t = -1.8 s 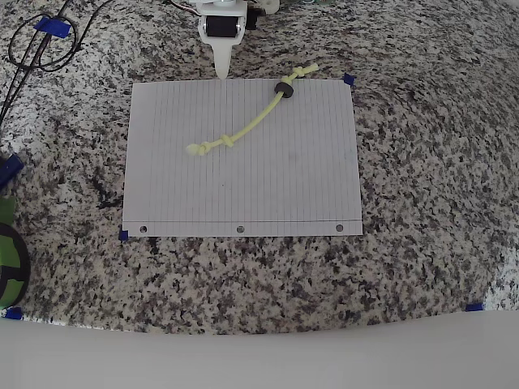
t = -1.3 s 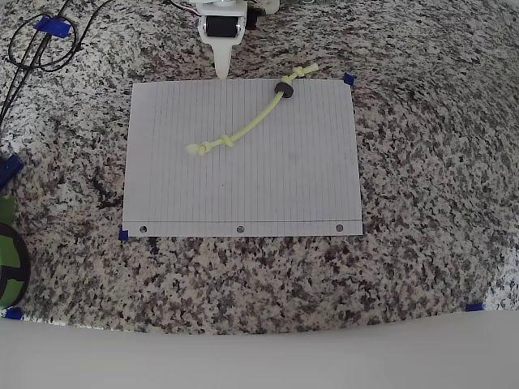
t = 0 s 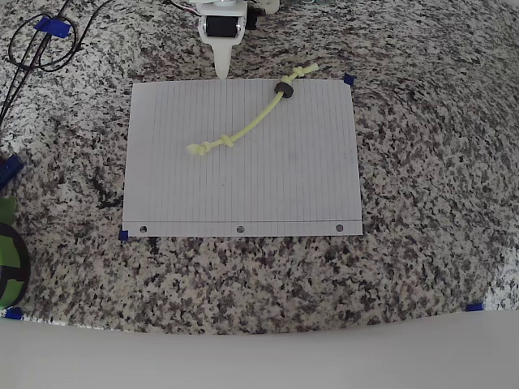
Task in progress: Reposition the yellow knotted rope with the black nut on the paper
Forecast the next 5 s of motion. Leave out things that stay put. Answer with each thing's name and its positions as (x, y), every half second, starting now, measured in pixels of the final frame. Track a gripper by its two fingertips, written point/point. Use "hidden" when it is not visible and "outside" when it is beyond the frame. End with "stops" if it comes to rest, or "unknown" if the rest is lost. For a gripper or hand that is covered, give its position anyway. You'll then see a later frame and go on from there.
white robot gripper: (222, 79)/(222, 76) (218, 80)/(218, 77) (227, 80)/(227, 78) (266, 84)/(264, 81) (299, 80)/(288, 69) (305, 77)/(289, 61) (304, 81)/(289, 66) (311, 89)/(295, 76) (304, 88)/(290, 76) (298, 79)/(286, 66) (307, 78)/(294, 68)

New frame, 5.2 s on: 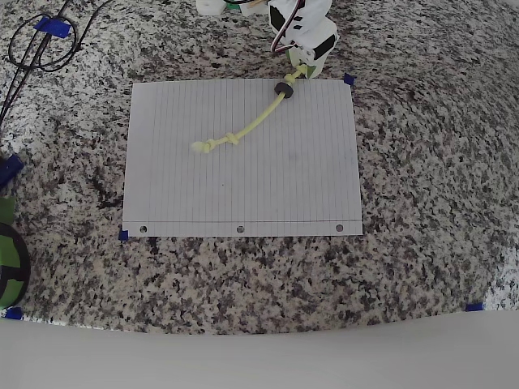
yellow knotted rope with black nut: (258, 114) (259, 115) (273, 117) (256, 105) (196, 99) (137, 100) (188, 106) (224, 113) (228, 115) stops
white robot gripper: (310, 79)/(298, 69) (307, 76)/(301, 70) (328, 78)/(319, 75) (282, 80)/(278, 76) (207, 84)/(208, 80) (148, 94)/(152, 89) (229, 111)/(227, 105) (283, 108)/(273, 102) (299, 102)/(281, 95) (284, 103)/(268, 92) (222, 112)/(223, 97)

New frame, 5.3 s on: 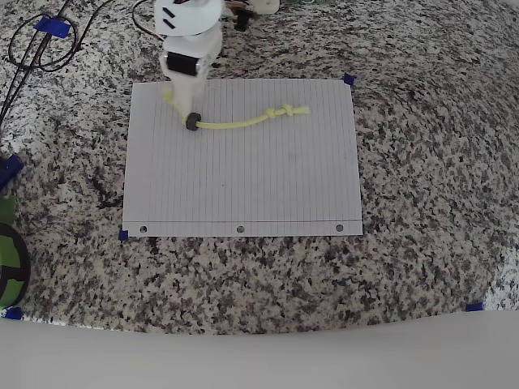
yellow knotted rope with black nut: (230, 117) (230, 117) (230, 116) (230, 115) (228, 113) (192, 114) (150, 118) (120, 116) (122, 106) (139, 95) (127, 105)
white robot gripper: (184, 118)/(195, 100) (171, 115)/(184, 99) (164, 113)/(177, 99) (166, 109)/(174, 99) (164, 109)/(170, 100) (133, 109)/(138, 101) (105, 113)/(104, 105) (88, 105)/(83, 95) (100, 91)/(93, 83) (127, 79)/(118, 75) (130, 98)/(122, 96)

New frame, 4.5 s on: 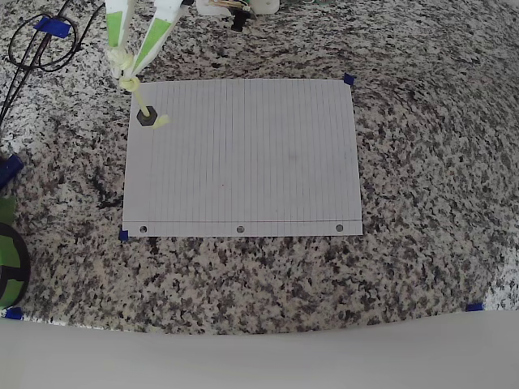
yellow knotted rope with black nut: (139, 95) (127, 105) (158, 114) (207, 117) (224, 116) (240, 116) (246, 126) stops
white robot gripper: (127, 79)/(118, 75) (130, 98)/(122, 96) (182, 104)/(174, 104) (252, 100)/(245, 104) (285, 96)/(279, 104) (305, 96)/(300, 104) (316, 95)/(307, 104) (314, 98)/(293, 104) (262, 100)/(253, 103) (243, 97)/(240, 97) (235, 93)/(235, 91)

